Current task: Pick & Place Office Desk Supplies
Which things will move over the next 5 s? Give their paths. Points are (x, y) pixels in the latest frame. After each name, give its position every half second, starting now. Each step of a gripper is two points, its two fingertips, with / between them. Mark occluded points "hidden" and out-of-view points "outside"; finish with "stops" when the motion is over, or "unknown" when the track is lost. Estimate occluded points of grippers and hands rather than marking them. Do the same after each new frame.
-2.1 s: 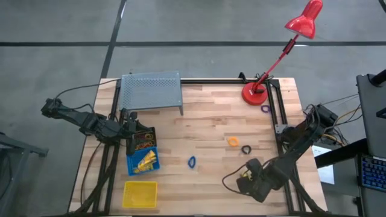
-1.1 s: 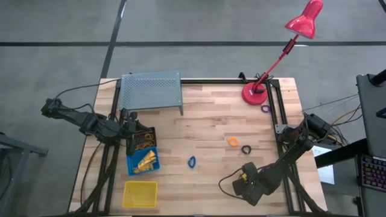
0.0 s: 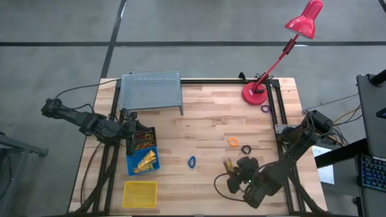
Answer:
yellow glue stick: (229, 166) (215, 143) (193, 136) (181, 139) (169, 147) (156, 155) (152, 158) (150, 159) (149, 158) (150, 156) (163, 155)
robot's right gripper: (228, 172)/(231, 169) (214, 146)/(218, 142) (191, 138)/(193, 134) (180, 143)/(181, 138) (167, 151)/(167, 146) (153, 159)/(153, 154) (150, 162)/(150, 157) (152, 164)/(152, 159) (150, 162)/(149, 157) (149, 161)/(149, 156) (165, 159)/(165, 154)

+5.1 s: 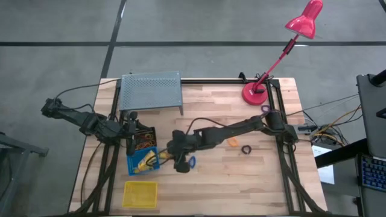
yellow glue stick: (166, 155) (176, 157) (178, 159) hidden (179, 160) stops
robot's right gripper: (168, 159)/(168, 154) (178, 161)/(178, 156) (178, 161)/(179, 157) (179, 161)/(181, 158) (177, 163)/(182, 158) (172, 148)/(176, 140) (201, 138)/(203, 130) (229, 124)/(230, 118) stops

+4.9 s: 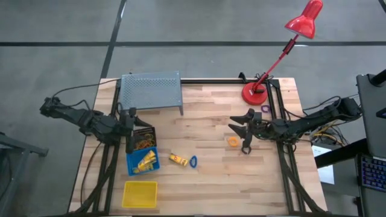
yellow glue stick: (179, 160) (179, 160) (179, 160) (179, 160) (179, 160) (179, 160) (176, 156) (168, 151) (157, 153) (147, 156) (144, 156)
robot's left gripper: (152, 127)/(152, 137) (164, 130)/(164, 141) (176, 149)/(174, 159) (179, 155)/(177, 164) (177, 155)/(175, 164) (176, 157)/(175, 163) (177, 156)/(176, 162) (157, 145)/(159, 151) (137, 156)/(141, 160) (138, 159)/(141, 163) (138, 159)/(142, 164)

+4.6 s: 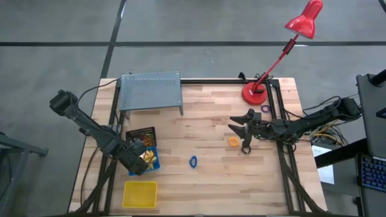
robot's left gripper: (138, 159)/(141, 163) (137, 159)/(142, 164) (137, 158)/(142, 165) (150, 150)/(155, 156) (169, 148)/(176, 153) (185, 154)/(193, 157) (187, 157)/(193, 159) (190, 157)/(195, 161) (188, 157)/(193, 161) stops

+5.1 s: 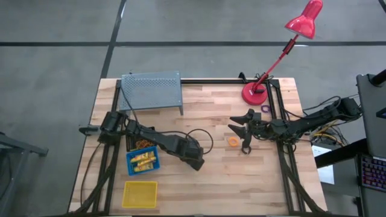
robot's left gripper: (190, 159)/(191, 160) (187, 155)/(188, 156) (175, 155)/(176, 156) (147, 176)/(148, 178) (138, 191)/(139, 192) (140, 191)/(142, 192) (141, 189)/(144, 191) (139, 193)/(145, 196) (150, 175)/(154, 178) (163, 134)/(163, 140) (167, 110)/(165, 118)

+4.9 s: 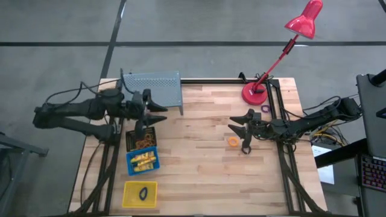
robot's left gripper: (168, 112)/(167, 119) (152, 101)/(150, 110) (148, 99)/(149, 105) (149, 100)/(149, 105) (150, 103)/(151, 109) (150, 105)/(152, 110) (149, 111)/(151, 116) stops
robot's right gripper: (228, 125)/(229, 118) (228, 125)/(229, 118) (228, 125)/(229, 118) (228, 125)/(229, 118) (228, 125)/(229, 118) (229, 121)/(230, 115) (237, 107)/(243, 103) (239, 101)/(246, 96) (242, 106)/(250, 103) (257, 110)/(265, 109) (256, 109)/(264, 108)

